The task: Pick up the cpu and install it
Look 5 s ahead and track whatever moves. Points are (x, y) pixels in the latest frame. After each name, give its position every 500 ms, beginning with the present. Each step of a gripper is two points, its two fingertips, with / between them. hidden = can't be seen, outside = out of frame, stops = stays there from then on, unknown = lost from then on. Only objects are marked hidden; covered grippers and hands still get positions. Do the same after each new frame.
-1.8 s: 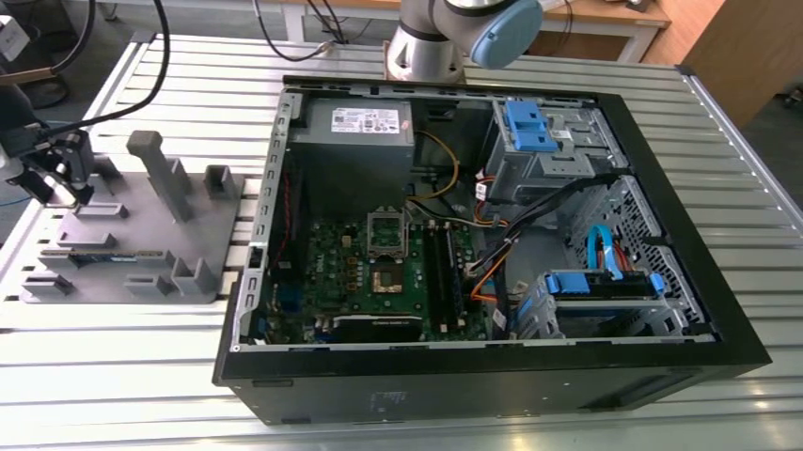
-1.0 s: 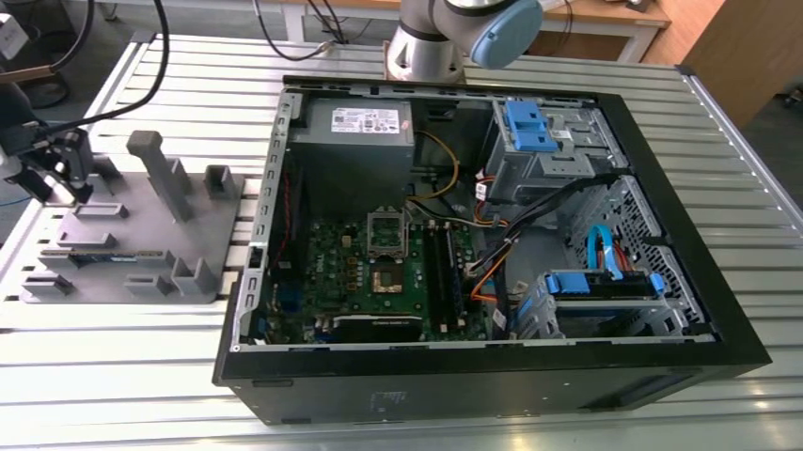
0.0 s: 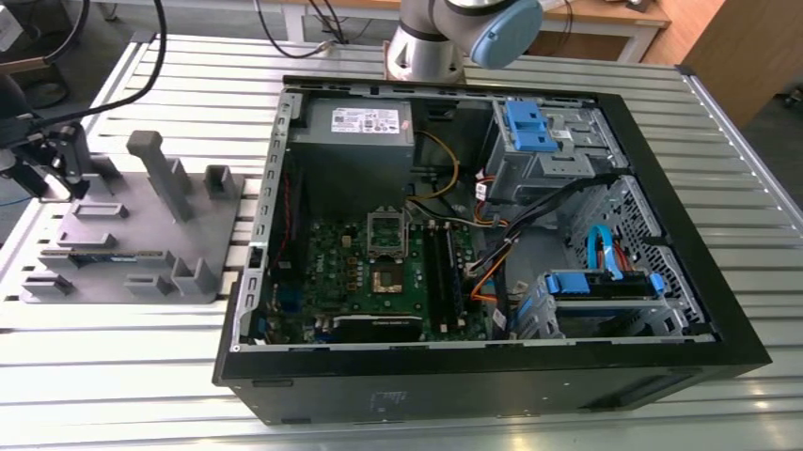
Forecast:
square CPU chip: (56, 199) (54, 197) (50, 193) (45, 189) (41, 185) (36, 180) (34, 177) (31, 174) stops
gripper: (84, 224)/(50, 225) (81, 221)/(47, 222) (78, 217)/(44, 218) (74, 213)/(40, 214) (71, 208)/(36, 210) (68, 204)/(32, 206) (65, 201)/(29, 203) (63, 198)/(26, 200) stops

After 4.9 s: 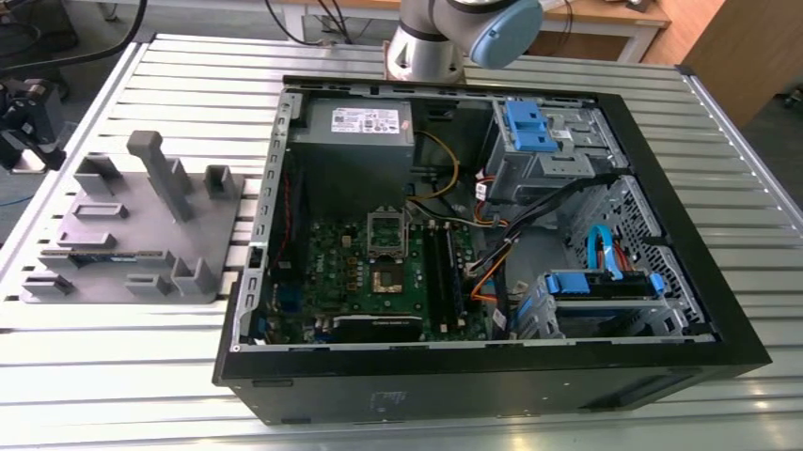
square CPU chip: (29, 170) (26, 169) (22, 164) (16, 158) (11, 151) (5, 144) hidden hidden hidden hidden hidden
gripper: (61, 196)/(24, 198) (59, 194)/(22, 195) (55, 189)/(17, 190) (49, 182)/(11, 183) (44, 175)/(5, 177) (38, 169)/outside (35, 165)/outside (32, 162)/outside stops

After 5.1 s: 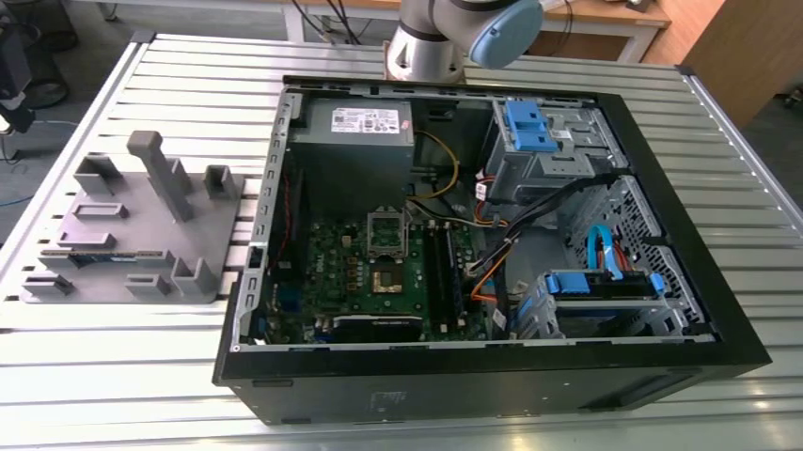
gripper: (29, 158)/outside (28, 157)/outside (24, 152)/outside (19, 147)/outside (15, 141)/outside (11, 137)/outside (9, 133)/outside (8, 133)/outside (7, 131)/outside (4, 128)/outside (2, 126)/outside

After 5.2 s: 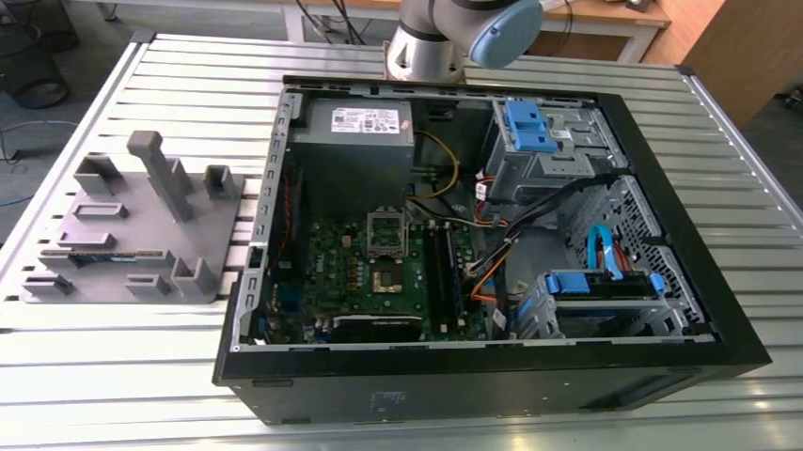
gripper: (2, 125)/outside (2, 125)/outside (4, 125)/outside (10, 125)/outside (18, 125)/outside (23, 125)/outside (24, 125)/outside (26, 125)/outside stops

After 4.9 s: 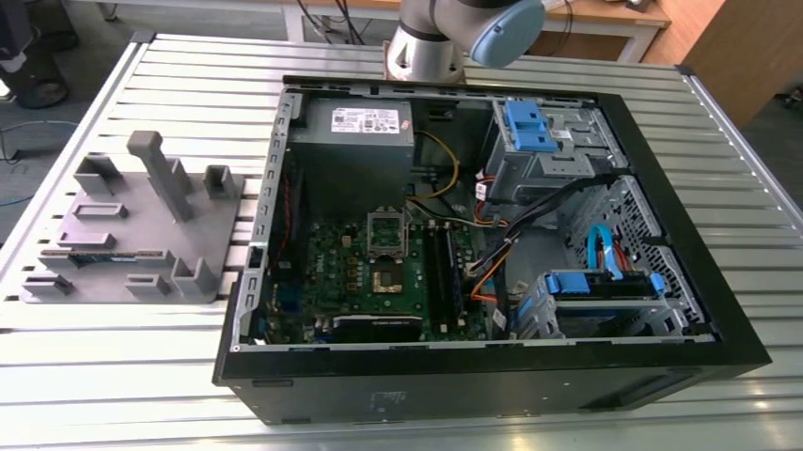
square CPU chip: hidden (0, 100) (0, 100) (1, 100) (3, 100) (4, 100) (7, 100) (10, 100) (13, 100) (18, 101) (22, 101)
gripper: (31, 125)/outside (33, 125)/outside (35, 125)/outside (37, 125)/outside (40, 124)/outside (43, 124)/outside (46, 124)/(3, 126) (50, 124)/(7, 126) (54, 124)/(11, 126) (58, 124)/(15, 125) (62, 124)/(19, 125)

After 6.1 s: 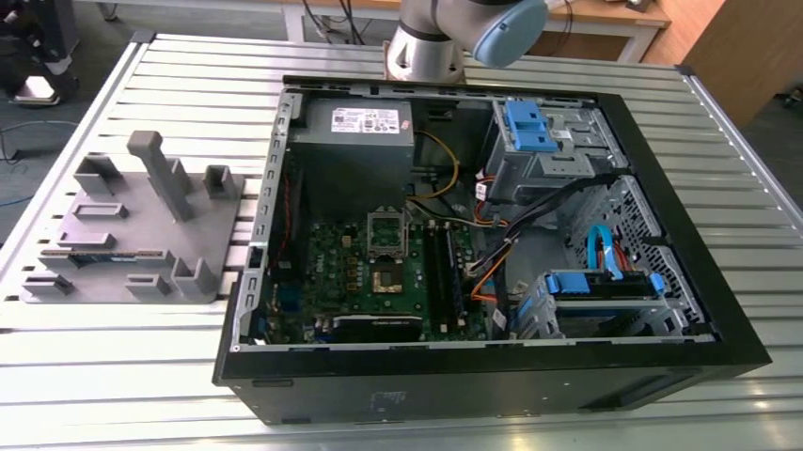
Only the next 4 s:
square CPU chip: (31, 101) (36, 101) (42, 101) (47, 101) (53, 101) (60, 101) (66, 101) (73, 101) (79, 101)
gripper: (72, 124)/(29, 125) (76, 124)/(34, 125) (80, 124)/(38, 125) (85, 124)/(42, 125) (90, 124)/(48, 125) (96, 123)/(53, 125) (102, 123)/(59, 125) (107, 123)/(65, 124) (115, 123)/(73, 124)

